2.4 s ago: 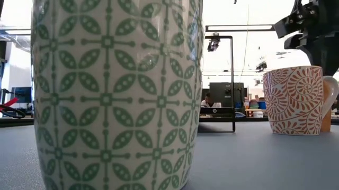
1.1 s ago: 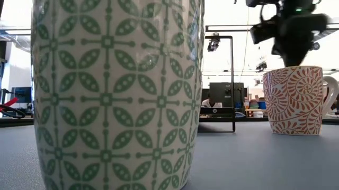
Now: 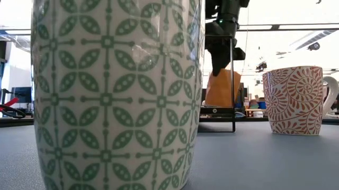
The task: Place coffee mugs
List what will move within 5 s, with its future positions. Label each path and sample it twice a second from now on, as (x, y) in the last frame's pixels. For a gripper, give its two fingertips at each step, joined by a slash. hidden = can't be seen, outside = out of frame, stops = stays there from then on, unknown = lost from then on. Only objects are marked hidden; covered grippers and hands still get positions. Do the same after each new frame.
plain orange mug: (222, 90) (213, 91) (205, 91) (205, 91) (205, 91) (207, 91) (196, 91) (193, 92) stops
robot's left gripper: (144, 22)/(144, 22) (140, 23)/(140, 23) (139, 25)/(140, 24) (139, 25)/(139, 24) (138, 26)/(139, 25) (138, 26)/(138, 26) (136, 27)/(136, 27) (136, 27)/(136, 27) (135, 28)/(135, 27) (135, 28)/(135, 27) (122, 26)/(122, 26)
robot's right gripper: (214, 73)/(214, 73) (205, 74)/(205, 74) (196, 73)/(198, 74) (214, 66)/(214, 68) (215, 74)/(212, 75) (209, 77)/(209, 77) (195, 74)/(195, 74) (192, 76)/(192, 76) (190, 75)/(190, 75) (190, 73)/(190, 74) (199, 54)/(200, 55)

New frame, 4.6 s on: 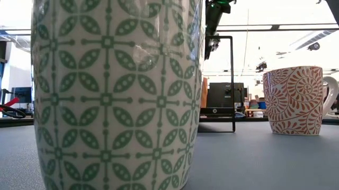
white mug with orange swirl pattern: (296, 100) (296, 100) (296, 100) (296, 100) (296, 100) (273, 89) (250, 77) (229, 79) (209, 85) (200, 86) (198, 87)
robot's left gripper: (134, 28)/(134, 28) (118, 23)/(118, 23) (101, 19)/(101, 18) (108, 13)/(108, 12) (107, 12)/(108, 10) (86, 9)/(86, 6) (84, 7)/(84, 4) (85, 9)/(85, 6) (84, 10)/(84, 7) (84, 10)/(84, 7) outside
robot's right gripper: (189, 70)/(190, 70) (208, 53)/(209, 55) (253, 35)/(253, 38) (313, 54)/(306, 57) (321, 78)/(314, 79) (316, 83)/(316, 83) (261, 63)/(261, 63) (227, 66)/(227, 66) (211, 73)/(211, 73) (204, 69)/(203, 70) (199, 48)/(198, 49)

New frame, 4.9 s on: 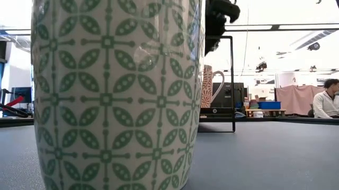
red and white lattice mug: hidden hidden hidden hidden hidden hidden (0, 77) (42, 75) hidden hidden hidden
robot's left gripper: (69, 4)/(69, 0) outside outside outside outside outside outside (43, 71)/(42, 71) (89, 57)/(88, 57) (118, 60)/(118, 60) (135, 60)/(134, 60)
robot's right gripper: (201, 56)/(199, 57) (202, 28)/(201, 30) (205, 20)/(204, 23) (208, 19)/(207, 22) (208, 19)/(207, 22) (208, 19)/(207, 22) (218, 24)/(216, 26) (230, 28)/(229, 30) (234, 30)/(232, 32) (239, 37)/(237, 39) (245, 35)/(242, 37)

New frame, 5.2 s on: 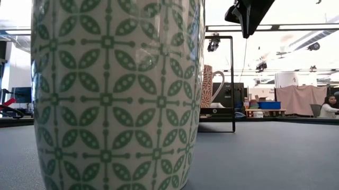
robot's left gripper: (138, 61)/(138, 61) (143, 71)/(143, 71) (144, 74)/(144, 74) (149, 72)/(148, 72) (150, 72)/(149, 72) (157, 69)/(156, 69) (161, 67)/(161, 66) (167, 63)/(167, 63) (164, 42)/(164, 40) (143, 26)/(143, 22) outside
robot's right gripper: (249, 34)/(246, 36) (248, 27)/(245, 29) (257, 37)/(253, 39) (256, 38)/(253, 40) (256, 38)/(253, 40) (256, 38)/(253, 40) (256, 38)/(253, 40) (256, 38)/(253, 40) (262, 38)/(259, 40) (308, 37)/(304, 41) outside

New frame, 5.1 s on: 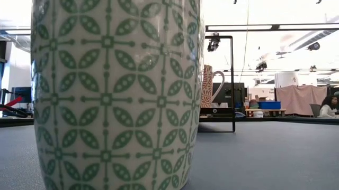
yellow mug: hidden hidden hidden (338, 80) (289, 89) (271, 94) (272, 97) (278, 98) (283, 101) (283, 101) (297, 92)
robot's right gripper: outside outside outside outside (282, 73)/(282, 73) (265, 81)/(265, 81) (273, 79)/(273, 79) (277, 73)/(274, 75) (310, 54)/(299, 57) (319, 79)/(305, 78) (322, 81)/(321, 81)

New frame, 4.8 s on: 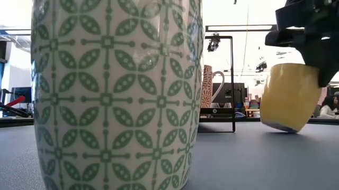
yellow mug: (291, 98) (303, 89) (303, 98) (297, 100) (293, 102) stops
white mug with green leaf pattern: (117, 92) (117, 92) (117, 92) (117, 92) (117, 92) (117, 92) (111, 87) (97, 61) (83, 43) (76, 69) (81, 92)
robot's left gripper: outside outside outside outside outside outside (85, 51)/(46, 44) (64, 33)/(62, 33) (62, 12)/(61, 11) (76, 64)/(76, 63) (85, 88)/(84, 87)
robot's right gripper: (322, 88)/(318, 87) (325, 71)/(324, 72) (320, 83)/(319, 83) (313, 84)/(307, 84) (292, 55)/(288, 59) (291, 51)/(287, 55) (296, 53)/(291, 58) stops

